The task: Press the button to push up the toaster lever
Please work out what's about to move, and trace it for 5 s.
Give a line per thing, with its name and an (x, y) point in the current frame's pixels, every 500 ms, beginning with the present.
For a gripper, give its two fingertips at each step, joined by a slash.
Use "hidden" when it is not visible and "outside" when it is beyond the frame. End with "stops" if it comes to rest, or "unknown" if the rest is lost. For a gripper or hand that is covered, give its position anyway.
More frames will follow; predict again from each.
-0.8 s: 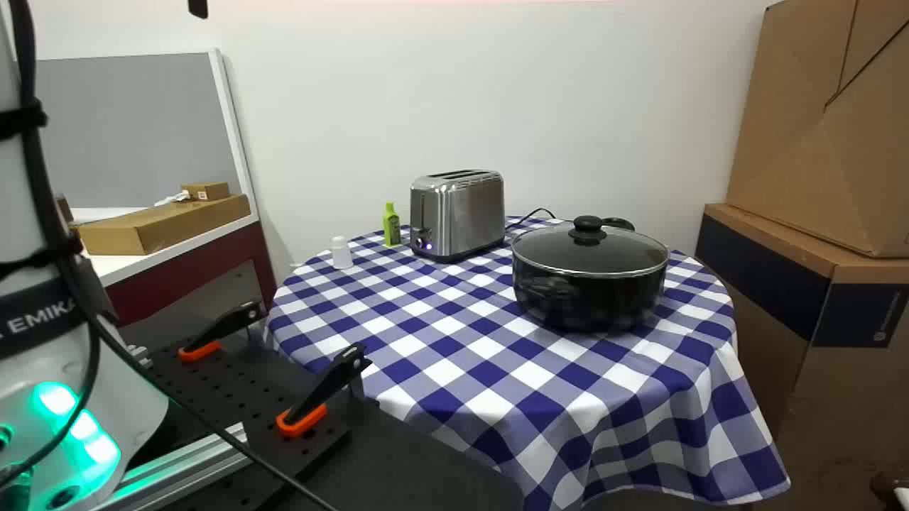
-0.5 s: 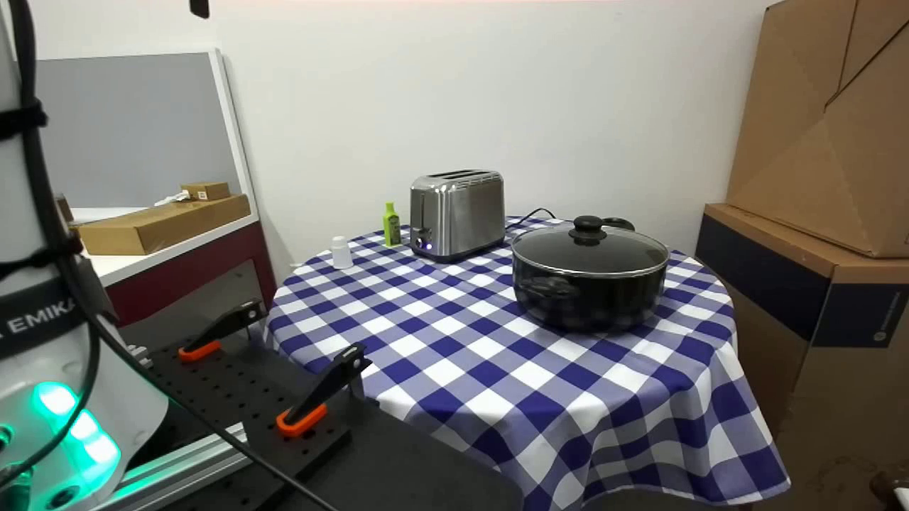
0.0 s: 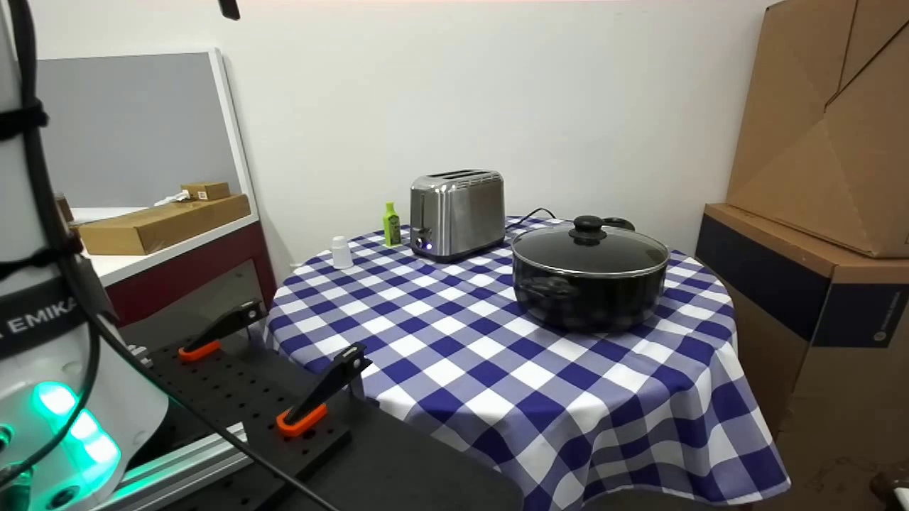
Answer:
gripper: outside/(239, 17) (314, 39)/(289, 66) (369, 113)/(341, 131) (413, 155)/(381, 169) (441, 192)/(408, 201) (447, 218)/(415, 223) (446, 236)/(415, 241) (447, 249)/(418, 252) (452, 246)/(423, 250) stops

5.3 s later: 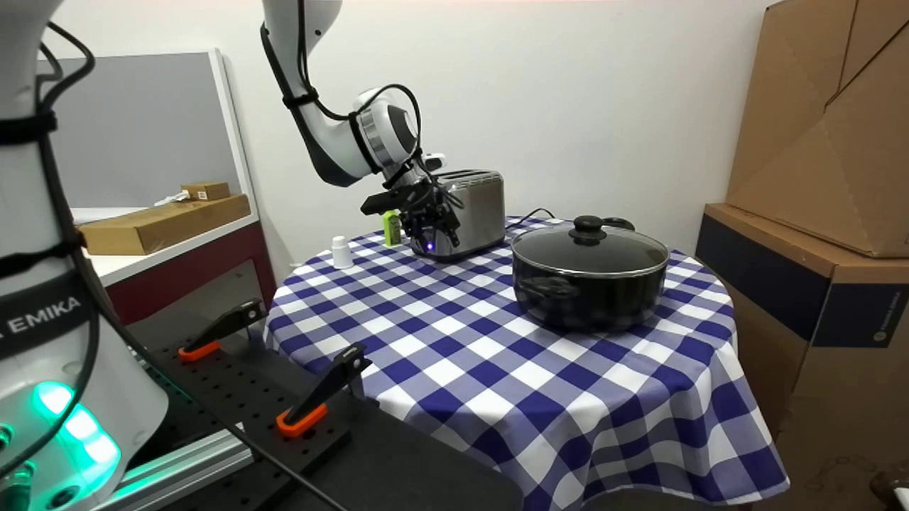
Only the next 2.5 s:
gripper: (454, 247)/(427, 250) (458, 243)/(431, 245) (455, 244)/(428, 243) (439, 250)/(409, 248) (418, 202)/(388, 204) (392, 137)/(358, 147)

